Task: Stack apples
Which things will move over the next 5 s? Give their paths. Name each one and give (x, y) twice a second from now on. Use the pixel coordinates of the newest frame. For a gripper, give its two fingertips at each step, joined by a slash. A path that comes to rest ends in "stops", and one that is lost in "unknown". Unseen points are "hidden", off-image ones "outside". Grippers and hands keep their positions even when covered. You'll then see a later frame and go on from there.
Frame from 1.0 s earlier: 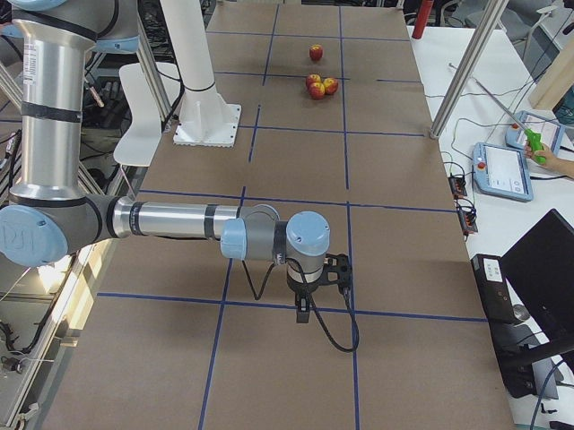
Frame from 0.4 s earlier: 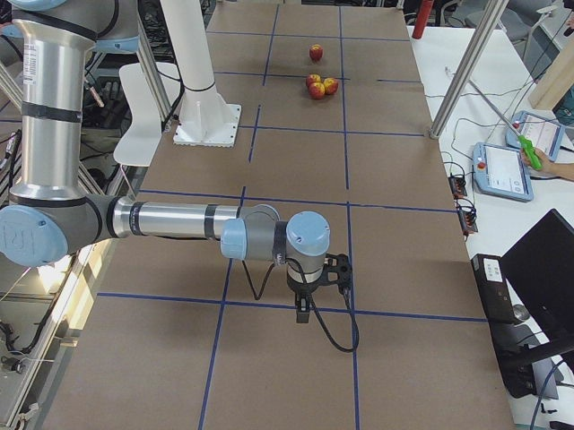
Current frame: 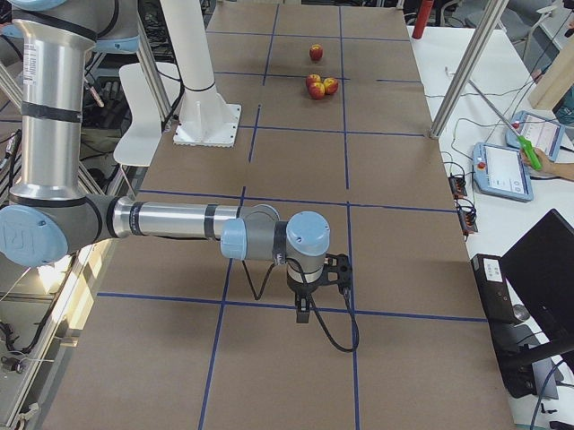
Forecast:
red apple: (316, 53) (316, 53) (316, 53) (316, 53) (316, 53) (316, 53) (317, 50) (318, 57) (318, 65) (318, 73) (319, 73)
right gripper: outside outside (323, 28)/(323, 22) (319, 44)/(319, 37) (317, 53)/(317, 46) (317, 55)/(317, 50) (318, 51)/(318, 47) (319, 59)/(319, 54) (320, 67)/(320, 62) (321, 75)/(321, 70) (322, 76)/(322, 70)

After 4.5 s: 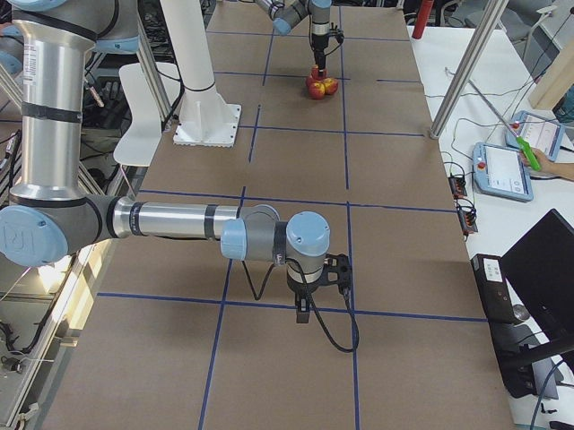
right gripper: (321, 75)/(321, 70) (322, 76)/(322, 70) (322, 76)/(322, 70) (323, 75)/(323, 68) (327, 58)/(326, 51) (330, 41)/(329, 33) (333, 27)/(332, 20) outside outside outside outside

